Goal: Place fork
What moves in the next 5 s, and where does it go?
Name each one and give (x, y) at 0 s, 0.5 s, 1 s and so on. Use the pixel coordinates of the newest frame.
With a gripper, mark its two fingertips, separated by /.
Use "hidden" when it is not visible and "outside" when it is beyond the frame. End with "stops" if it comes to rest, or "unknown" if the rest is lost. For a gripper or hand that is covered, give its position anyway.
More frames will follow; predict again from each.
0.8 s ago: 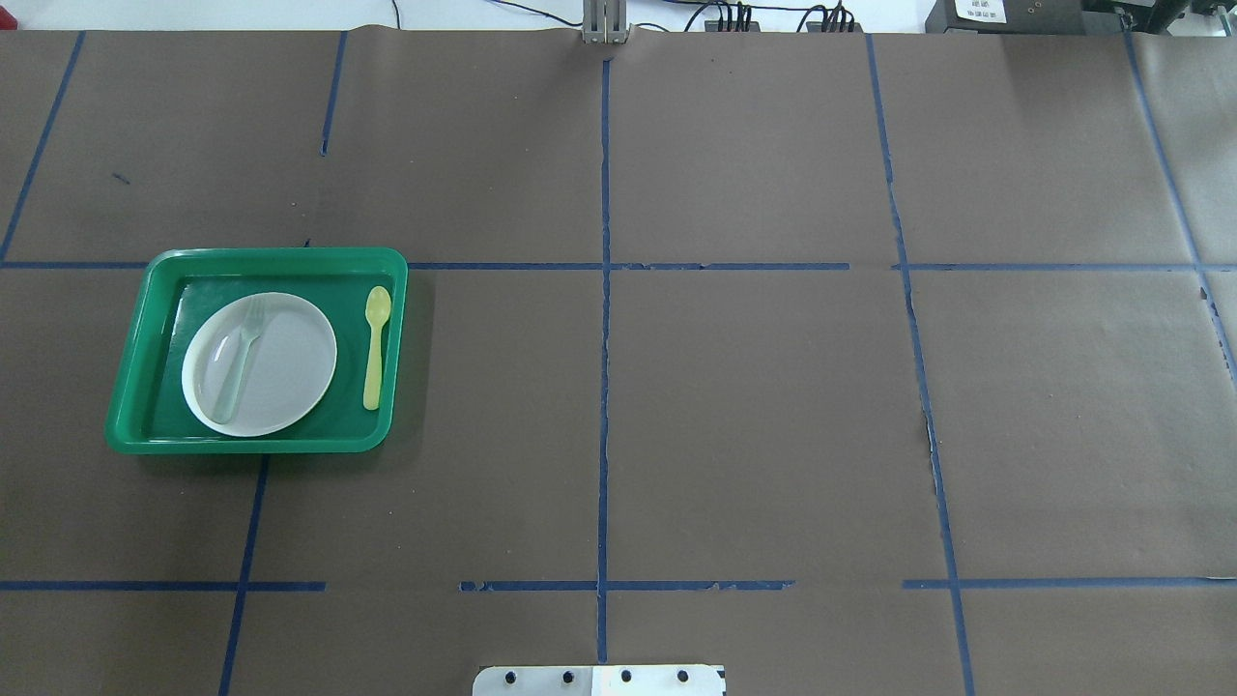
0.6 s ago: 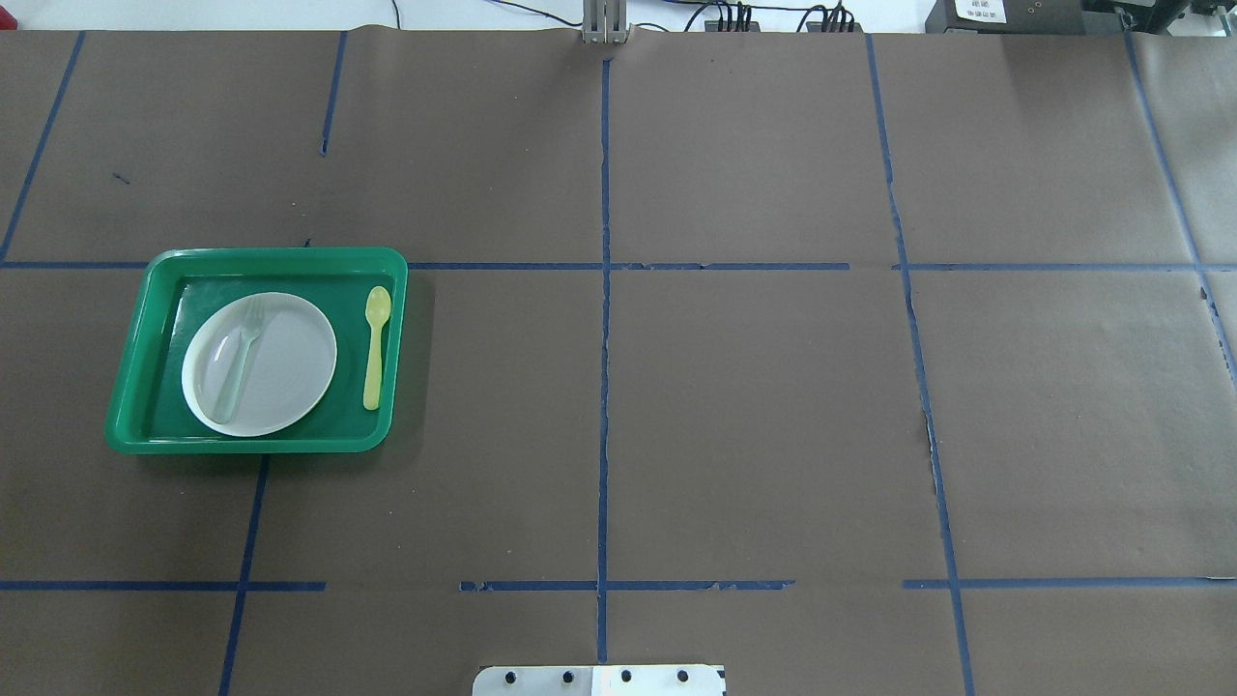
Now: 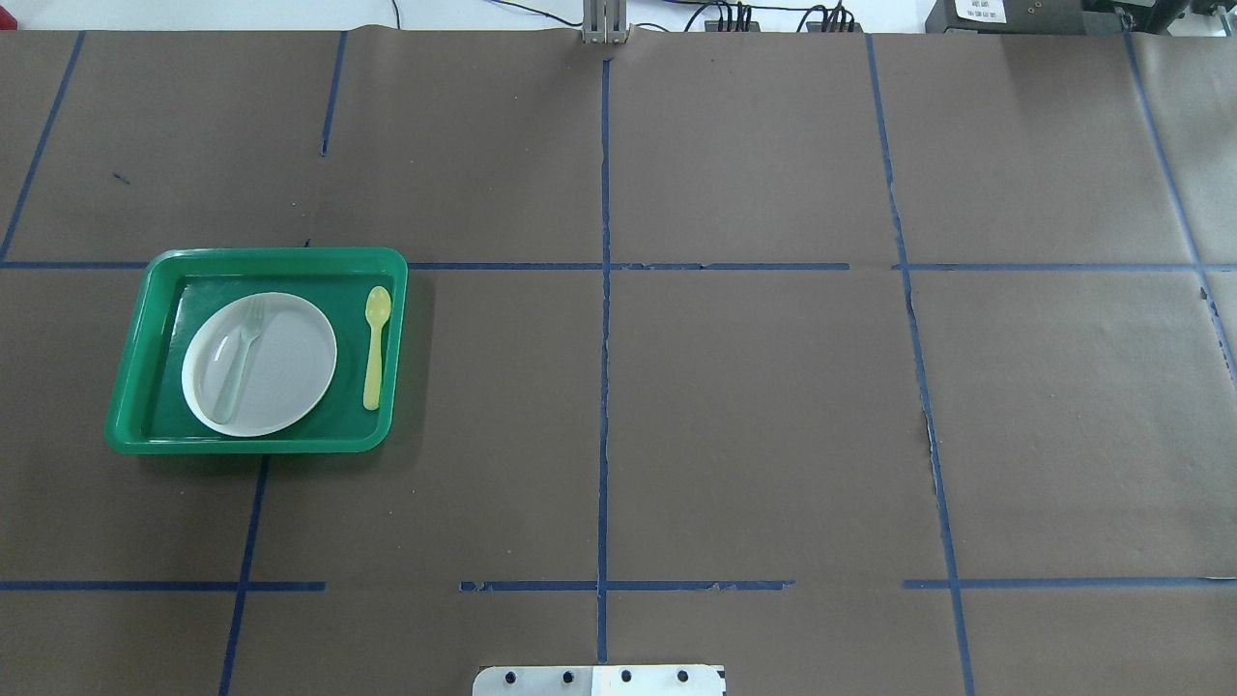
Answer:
pale translucent plastic fork: (240, 362) (240, 362) (240, 362) (240, 362) (240, 362) (240, 362) (240, 362) (240, 362) (242, 371) (242, 351) (208, 334)
black robot gripper: outside outside (109, 299)/(105, 313) (202, 318)/(199, 333) (253, 334)/(251, 351) (268, 356)/(266, 374) (263, 362)/(262, 379) (260, 365)/(258, 382) (255, 380)/(251, 394) (252, 364)/(248, 376) (218, 346)/(214, 359)

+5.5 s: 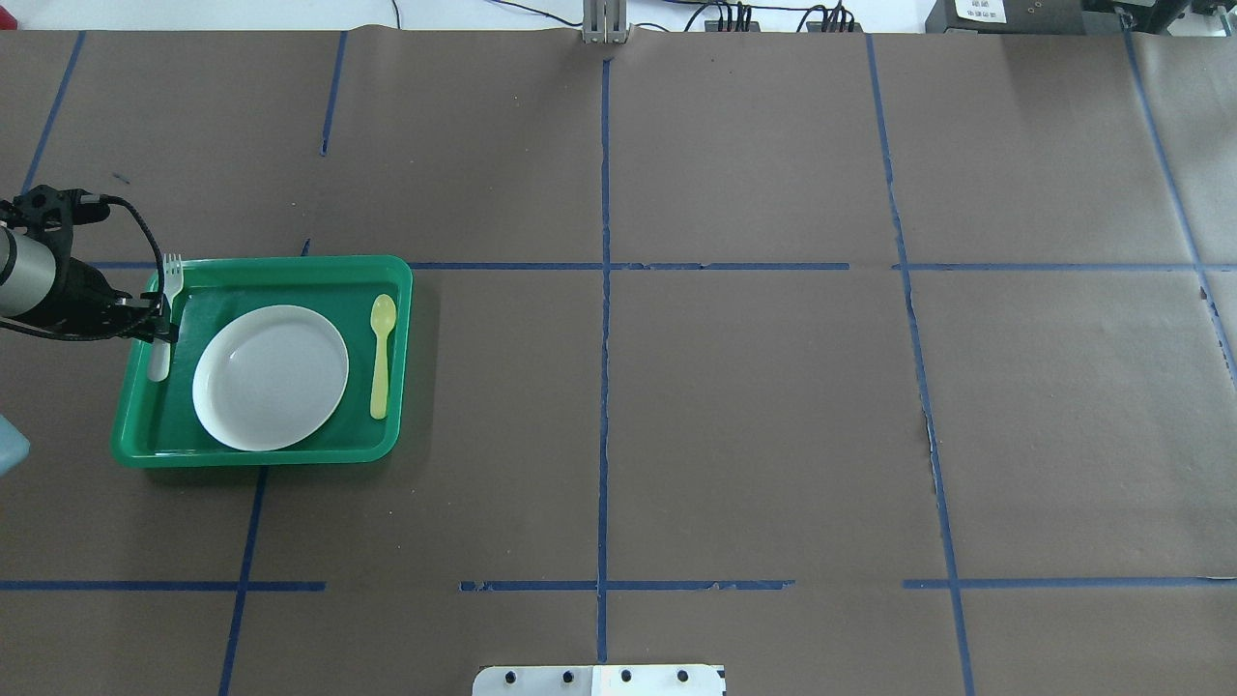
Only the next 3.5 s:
pale translucent plastic fork: (166, 317) (188, 342) stops
black robot gripper: (176, 327)/(172, 340) (178, 334)/(174, 348) (135, 323)/(131, 336) outside outside outside outside outside

